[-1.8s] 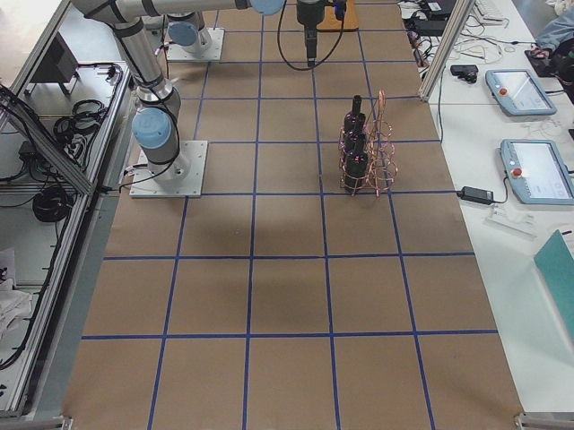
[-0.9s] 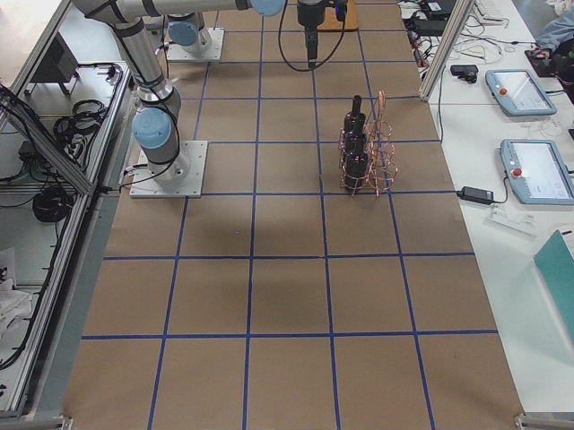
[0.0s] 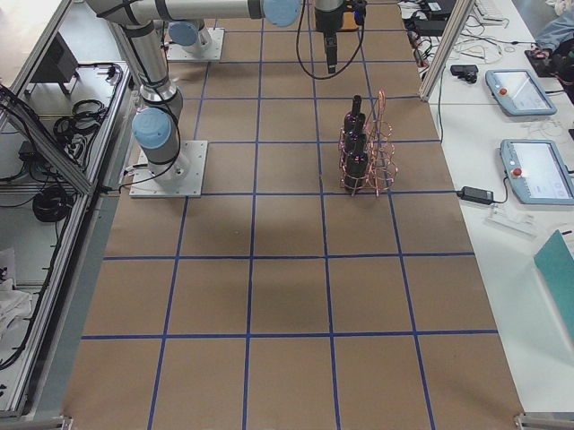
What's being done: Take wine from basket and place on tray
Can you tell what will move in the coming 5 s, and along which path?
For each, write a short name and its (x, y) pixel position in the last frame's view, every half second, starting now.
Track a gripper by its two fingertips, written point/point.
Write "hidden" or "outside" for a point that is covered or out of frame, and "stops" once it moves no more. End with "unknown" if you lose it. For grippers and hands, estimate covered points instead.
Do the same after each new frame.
dark wine bottle: (355, 147) (355, 147) (355, 147) (356, 144) (358, 136) (360, 129) (349, 113) (331, 92) (324, 83) (318, 75) (312, 67)
robot's right gripper: (334, 58)/(336, 75) (362, 88)/(364, 108) (365, 107)/(368, 127) (361, 113)/(364, 132) (362, 120)/(363, 128) (366, 109)/(368, 116) (364, 79)/(365, 86) (341, 64)/(341, 70) (333, 50)/(331, 56) (326, 41)/(324, 46) (317, 41)/(315, 46)

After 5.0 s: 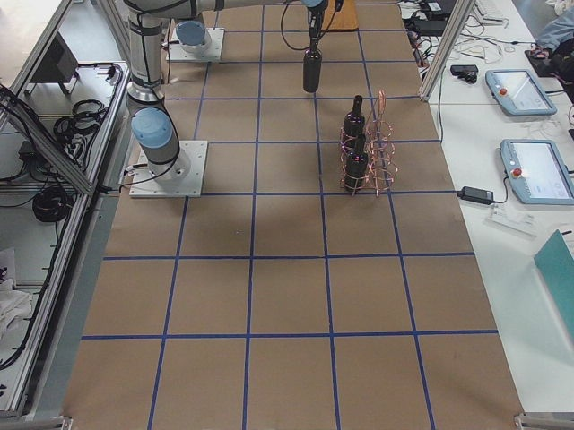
robot's left gripper: outside outside outside outside outside outside outside/(311, 1) (312, 9)/(310, 20) (312, 29)/(310, 40) (312, 42)/(310, 53) (312, 46)/(310, 55)
robot's right gripper: (318, 41)/(316, 46) (312, 47)/(310, 51) (314, 46)/(312, 51) (316, 42)/(313, 52) (325, 34)/(320, 49) (329, 46)/(327, 63) (324, 51)/(324, 69) (317, 53)/(318, 70) stops

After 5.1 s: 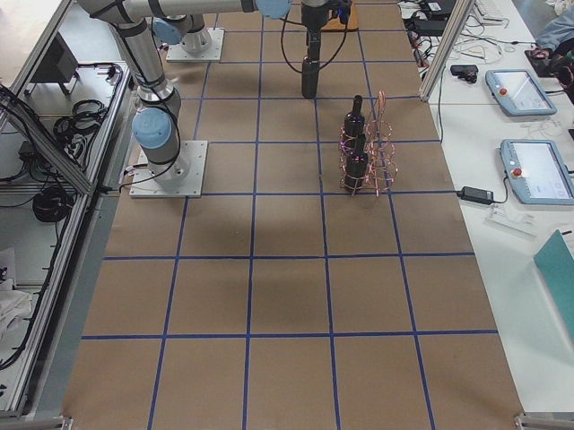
dark wine bottle: (309, 73) (320, 56) (331, 39) (338, 25) (340, 14) (340, 4) stops
robot's left gripper: (312, 47)/(310, 54) (313, 48)/(311, 53) (326, 29)/(325, 33) outside outside outside outside outside outside outside outside

